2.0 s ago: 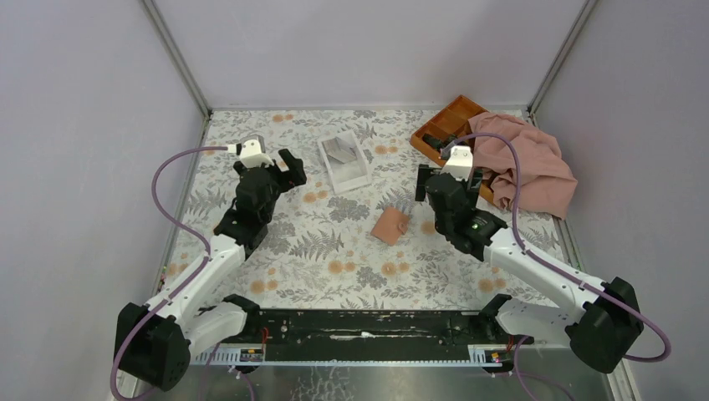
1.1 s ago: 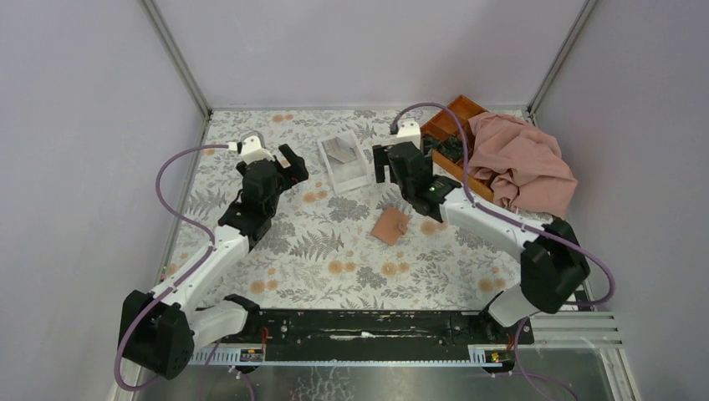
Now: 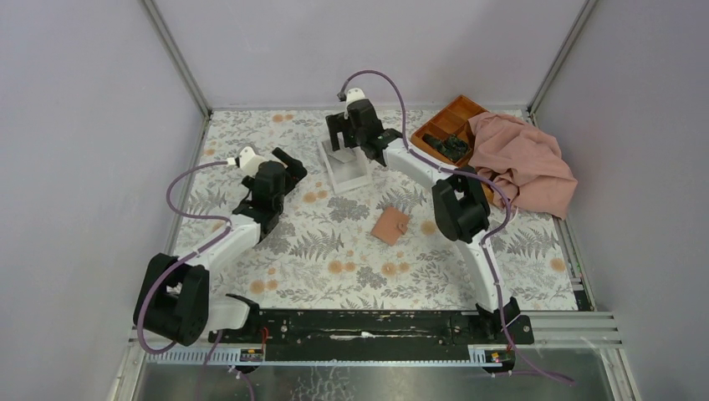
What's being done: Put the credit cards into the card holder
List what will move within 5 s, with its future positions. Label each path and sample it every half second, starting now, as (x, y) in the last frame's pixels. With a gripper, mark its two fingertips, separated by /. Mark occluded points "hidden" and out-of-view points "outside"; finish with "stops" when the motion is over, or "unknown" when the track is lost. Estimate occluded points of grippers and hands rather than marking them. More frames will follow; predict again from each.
silver card with black stripe: (346, 151) (346, 151) (346, 151) (346, 151) (346, 151) (346, 151) (346, 150) (348, 150) (362, 166) (379, 209) (380, 228)
robot's left gripper: (278, 180)/(297, 162) (281, 179)/(299, 161) (282, 179)/(300, 161) (283, 178)/(301, 160) (284, 179)/(301, 161) (284, 179)/(302, 161) (284, 179)/(302, 161) (285, 178)/(302, 159) (292, 170)/(311, 155) (335, 183)/(353, 181) (362, 208)/(372, 213)
robot's right gripper: (332, 139)/(357, 131) (327, 143)/(350, 135) (327, 147)/(345, 141) (329, 145)/(341, 142) (331, 144)/(340, 142) (333, 144)/(338, 143) (334, 142)/(338, 141) (346, 139)/(346, 139) (362, 152)/(362, 152) (383, 200)/(383, 200) (384, 217)/(384, 217)

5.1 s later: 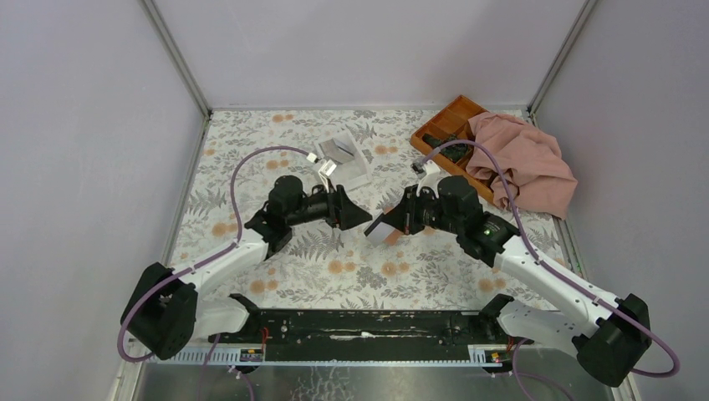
silver card with black stripe: (379, 230) (377, 235) (376, 240) (380, 232) (384, 221) (388, 220) (389, 219) (392, 211) (387, 203) (392, 220) (395, 224)
robot's left gripper: (364, 211)/(373, 216) (371, 224)/(376, 228) (376, 233)/(376, 233) (378, 227)/(378, 227) (382, 216)/(382, 216) (387, 215)/(387, 215) (385, 215)/(386, 215) (361, 206)/(370, 204) (351, 211)/(356, 210) (357, 217)/(361, 217) (366, 218)/(370, 218)
robot's right gripper: (383, 218)/(383, 218) (378, 223)/(378, 223) (378, 223)/(378, 223) (382, 213)/(398, 208) (391, 231)/(406, 228) (386, 226)/(397, 223) (387, 224)/(387, 224) (390, 214)/(390, 214) (388, 204)/(388, 204) (393, 216)/(393, 216) (396, 219)/(396, 219)

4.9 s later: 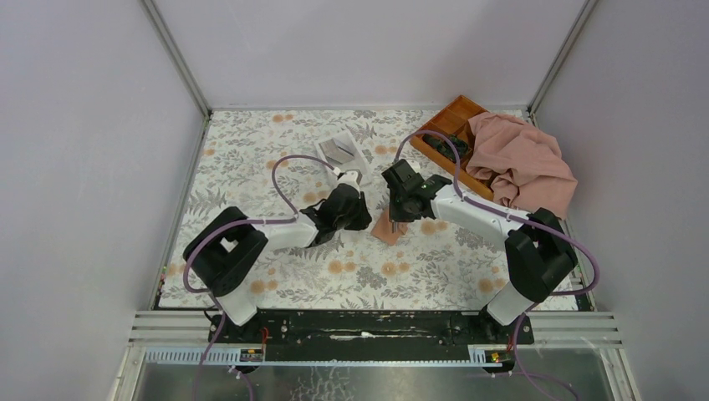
silver card with black stripe: (393, 224) (403, 228) (413, 232) (413, 233) (410, 233) stops
robot's right gripper: (395, 219)/(395, 219) (407, 224)/(407, 224) (416, 229)/(416, 229) (414, 233)/(414, 233) (411, 234)/(411, 234) stops

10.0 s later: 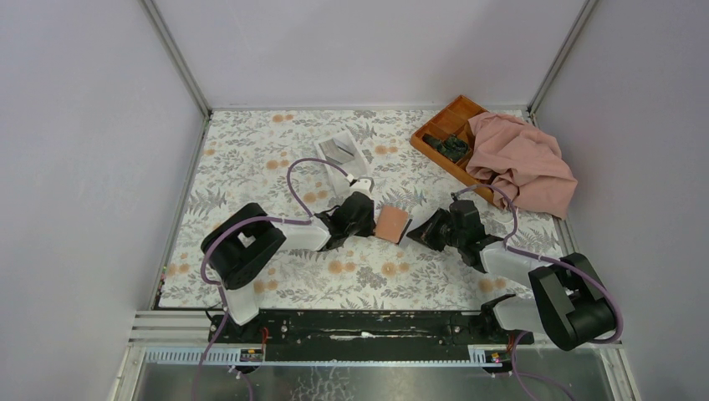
silver card with black stripe: (407, 231) (407, 231) (404, 229) (403, 225) (403, 219) (401, 214) (397, 211) (394, 209) (388, 208) (383, 215) (379, 220)
tan leather card holder: (391, 224) (392, 223) (393, 221) (394, 219) (394, 217) (394, 217) (394, 217) (392, 217) (386, 215) (379, 211) (373, 209)
robot's left gripper: (374, 225)/(374, 225) (376, 225)/(376, 225) (377, 225)/(377, 225) (379, 225)/(379, 225) (381, 224)/(381, 224) (383, 224)/(383, 224) (384, 224)/(384, 224) (384, 225)/(384, 225) (379, 226)/(379, 226) (368, 239)/(368, 239) (360, 235)/(360, 235)
robot's right gripper: (408, 234)/(408, 234) (408, 233)/(408, 233) (407, 233)/(407, 233) (404, 229)/(404, 229) (401, 225)/(401, 225) (397, 218)/(397, 218) (391, 216)/(391, 216) (388, 216)/(388, 216) (383, 216)/(383, 216) (379, 219)/(379, 219) (379, 221)/(379, 221)

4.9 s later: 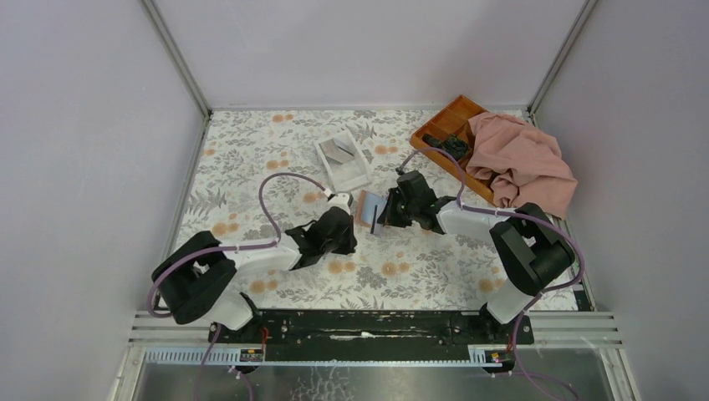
silver card with black stripe: (379, 220) (379, 219) (380, 219) (382, 217) (388, 210) stops
robot's left gripper: (357, 242)/(357, 242) (373, 213)/(373, 213) (365, 218)/(365, 218) (358, 216)/(358, 216) stops
robot's right gripper: (379, 221)/(379, 221) (380, 221)/(380, 221) (379, 220)/(379, 220) (381, 219)/(381, 219) (388, 210)/(388, 210) (388, 207)/(388, 207) (388, 207)/(388, 207) (388, 208)/(388, 208) (387, 210)/(387, 210) stops

